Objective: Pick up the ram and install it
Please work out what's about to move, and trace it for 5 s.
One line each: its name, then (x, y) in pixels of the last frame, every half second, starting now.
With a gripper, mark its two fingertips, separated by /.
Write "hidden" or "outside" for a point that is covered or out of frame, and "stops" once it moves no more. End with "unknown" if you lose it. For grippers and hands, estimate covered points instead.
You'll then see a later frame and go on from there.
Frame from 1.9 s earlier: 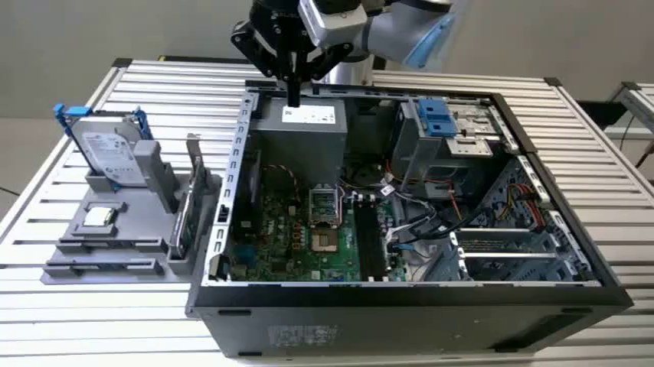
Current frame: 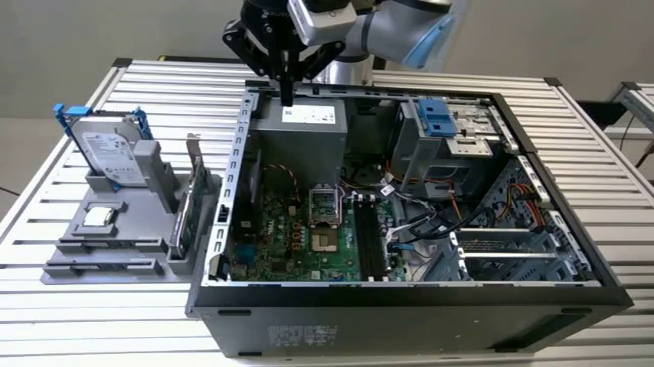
gripper: (288, 102)/(288, 102) (283, 102)/(283, 102) (279, 102)/(279, 102) (274, 101)/(274, 101) (270, 101)/(270, 101) (266, 101)/(266, 101) (262, 101)/(262, 101) (258, 101)/(258, 101) (254, 101)/(254, 101) (251, 101)/(251, 101) (248, 101)/(248, 101)

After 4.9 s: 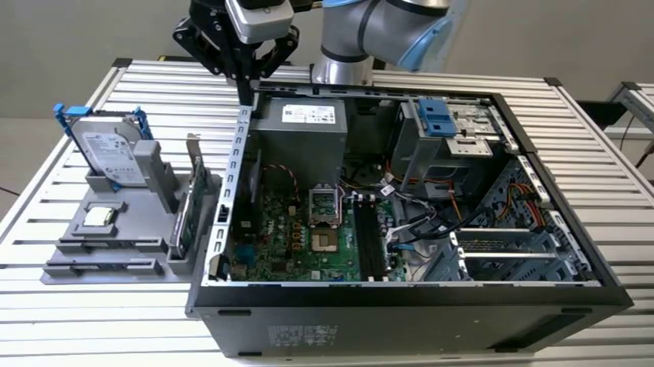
gripper: (248, 101)/(248, 101) (245, 101)/(245, 101) (241, 101)/(241, 101) (238, 101)/(238, 101) (234, 100)/(234, 100) (230, 100)/(230, 100) (226, 100)/(226, 100) (222, 100)/(222, 100) (218, 100)/(218, 100) (214, 100)/(214, 100) (210, 100)/(210, 100)

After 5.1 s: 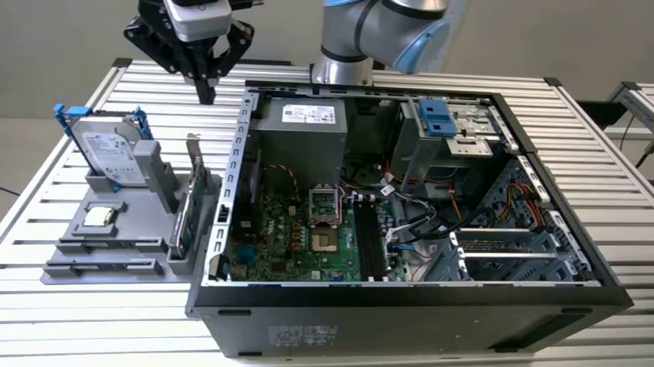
gripper: (209, 100)/(209, 100) (205, 100)/(205, 100) (200, 100)/(200, 100) (196, 100)/(196, 100) (191, 99)/(191, 99) (185, 99)/(185, 99) (180, 99)/(180, 99) (175, 99)/(175, 99) (171, 99)/(171, 99) (167, 99)/(167, 99) (162, 99)/(162, 99)

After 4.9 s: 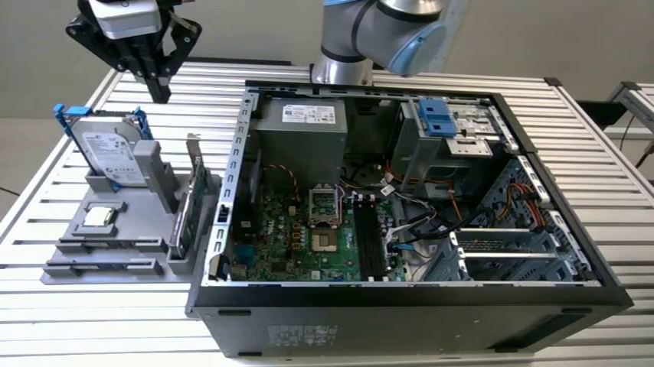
gripper: (163, 99)/(163, 99) (158, 99)/(158, 99) (154, 99)/(154, 99) (149, 98)/(149, 98) (144, 98)/(144, 98) (139, 98)/(139, 98) (134, 98)/(134, 98) (129, 98)/(129, 98) (124, 98)/(124, 98) (119, 98)/(119, 98) (112, 98)/(112, 98)

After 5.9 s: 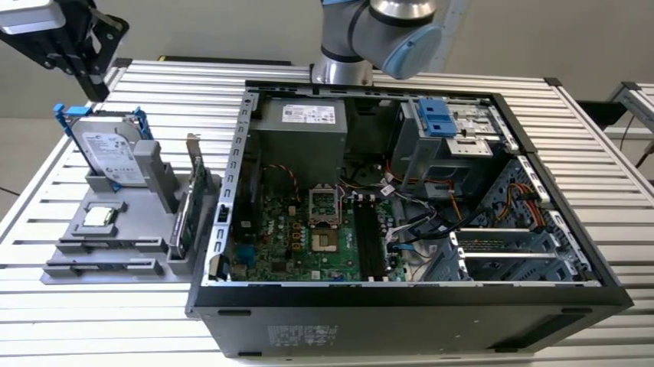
gripper: (100, 97)/(100, 97) (94, 97)/(94, 97) (87, 97)/(87, 97) (81, 97)/(81, 97) (75, 97)/(75, 97) (70, 97)/(70, 97) (66, 96)/(66, 96) (65, 97)/(65, 97) (64, 98)/(64, 98) stops

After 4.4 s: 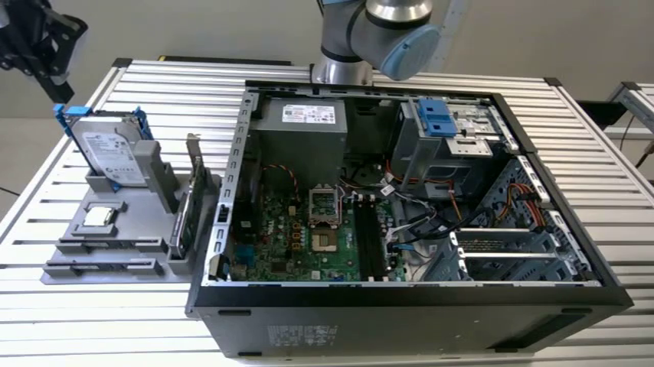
gripper: (63, 98)/(63, 98) (62, 101)/(62, 101) (59, 104)/(59, 104) (58, 106)/(58, 106) (57, 109)/(57, 109) (56, 112)/(56, 112) (55, 115)/(55, 115) (53, 117)/(53, 117) (51, 120)/(51, 120) (49, 124)/(49, 124) (47, 127)/(47, 127)

